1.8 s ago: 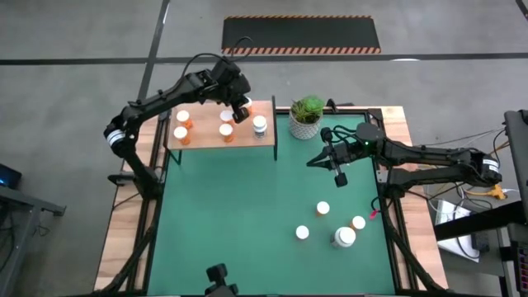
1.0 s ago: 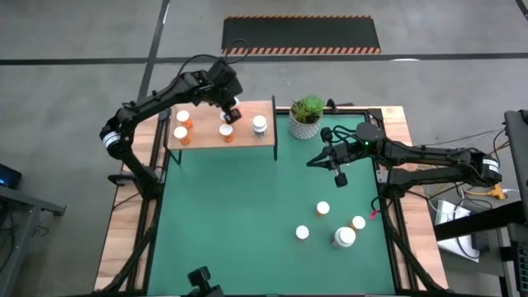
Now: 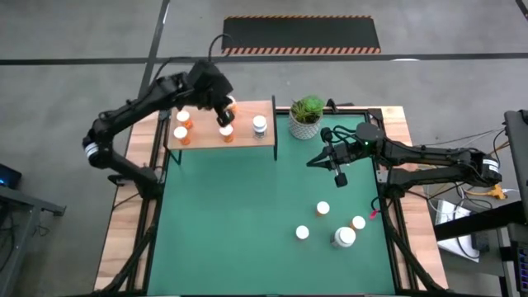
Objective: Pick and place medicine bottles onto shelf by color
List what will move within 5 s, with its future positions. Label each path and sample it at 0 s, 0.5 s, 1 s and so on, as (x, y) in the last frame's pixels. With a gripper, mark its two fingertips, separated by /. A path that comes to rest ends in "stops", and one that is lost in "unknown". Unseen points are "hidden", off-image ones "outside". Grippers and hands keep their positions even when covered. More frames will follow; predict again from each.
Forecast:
orange pill bottle: (323, 209) (323, 209) (323, 209) (323, 209) (323, 209) (323, 209) (323, 209) (323, 209) (323, 209) hidden (285, 196)
robot's left gripper: (232, 102)/(232, 102) (254, 171)/(254, 172) (240, 206)/(240, 206) (241, 203)/(241, 203) (232, 194)/(232, 194) (220, 187)/(220, 187) (218, 186)/(218, 186) (215, 180)/(215, 180) stops
robot's right gripper: (306, 164)/(306, 164) (305, 166)/(305, 166) (298, 166)/(298, 166) (299, 175)/(299, 175) (301, 190)/(301, 190) (316, 195)/(316, 194) (320, 208)/(319, 197) (324, 215)/(325, 201) (320, 212)/(322, 200) (316, 210)/(318, 199) (281, 201)/(281, 191)

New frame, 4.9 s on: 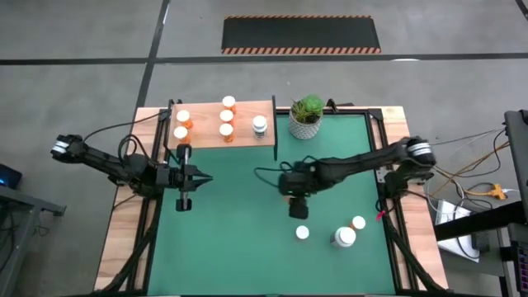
orange pill bottle: (290, 196) (266, 198) (262, 201) (262, 201) (262, 201) (262, 201) (262, 201) (262, 201) (255, 182) (224, 142) (181, 97)
robot's left gripper: (212, 178)/(212, 178) (212, 178)/(212, 178) (212, 178)/(212, 178) (223, 184)/(223, 184) (258, 198)/(258, 206) (266, 190)/(267, 207) (262, 192)/(264, 208) (262, 195)/(264, 205) (262, 188)/(263, 199) (216, 107)/(223, 116) (184, 88)/(194, 93)
robot's right gripper: (289, 201)/(290, 190) (264, 203)/(262, 193) (264, 205)/(262, 191) (280, 203)/(277, 190) (298, 197)/(295, 184) (303, 198)/(300, 186) stops

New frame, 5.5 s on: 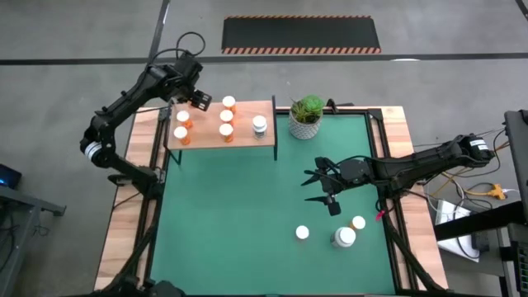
robot's left gripper: (187, 93)/(196, 98) (185, 98)/(195, 103) (186, 99)/(196, 103) (185, 99)/(197, 105) (186, 92)/(196, 100) (189, 102)/(191, 104) (190, 96)/(192, 98) (189, 98)/(191, 100) (186, 99)/(189, 101) (201, 98)/(203, 100) (245, 156)/(246, 159)

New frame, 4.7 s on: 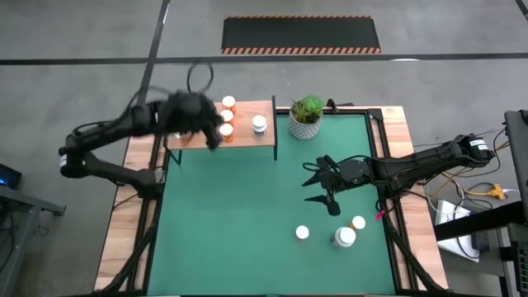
large white medicine bottle: (343, 238) (343, 238) (343, 238) (343, 238) (343, 238) (343, 238) (343, 238) hidden hidden (275, 198) (275, 196)
robot's left gripper: (222, 116)/(224, 119) (253, 175)/(253, 179) (261, 188)/(261, 191) (256, 182)/(256, 186) (254, 181)/(254, 185) (253, 180)/(253, 184) (253, 180)/(253, 184) (253, 180)/(253, 184) (252, 181)/(252, 185) (247, 192)/(246, 196) (246, 193)/(246, 197)
robot's right gripper: (304, 199)/(302, 187) (309, 212)/(305, 200) (325, 228)/(322, 216) (350, 233)/(354, 219) (349, 247)/(349, 228) (345, 246)/(345, 229) (345, 248)/(346, 231) (346, 241)/(345, 227) (301, 219)/(292, 208) (286, 201)/(276, 193) (286, 199)/(273, 185)

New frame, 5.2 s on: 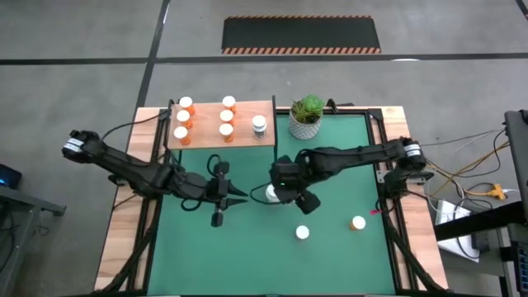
robot's left gripper: (247, 197)/(247, 200) (255, 190)/(256, 193) (264, 178)/(265, 180) (266, 198)/(266, 201) (266, 195)/(266, 198) (269, 197)/(269, 200) (271, 199)/(271, 202) (262, 194)/(263, 196) (267, 197)/(267, 200) (265, 196)/(265, 199) (261, 198)/(262, 201)
robot's right gripper: (291, 199)/(281, 185) (280, 213)/(280, 213) (279, 203)/(279, 202) (285, 190)/(285, 190) (282, 194)/(282, 194) (290, 185)/(290, 185) (281, 185)/(281, 185) (286, 200)/(286, 199) (283, 188)/(283, 188) (284, 201)/(284, 201) (293, 195)/(292, 195)

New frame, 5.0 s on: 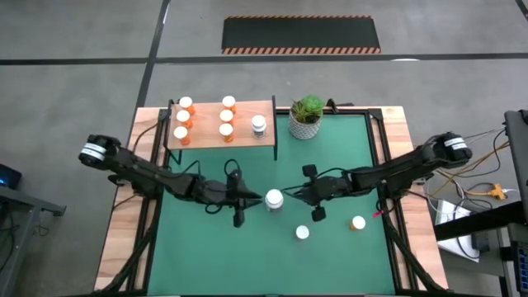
large white medicine bottle: (274, 200) (274, 200) (274, 200) (274, 200) (274, 202) (260, 196) (229, 170) (206, 139) (202, 126) stops
robot's left gripper: (261, 198)/(262, 201) (270, 197)/(271, 203) (273, 189)/(277, 208) (276, 187)/(281, 207) (275, 190)/(279, 204) (272, 193)/(272, 207) (224, 157)/(224, 172) (208, 128)/(209, 143) (204, 116)/(205, 130) stops
robot's right gripper: (293, 195)/(292, 195) (302, 187)/(302, 187) stops

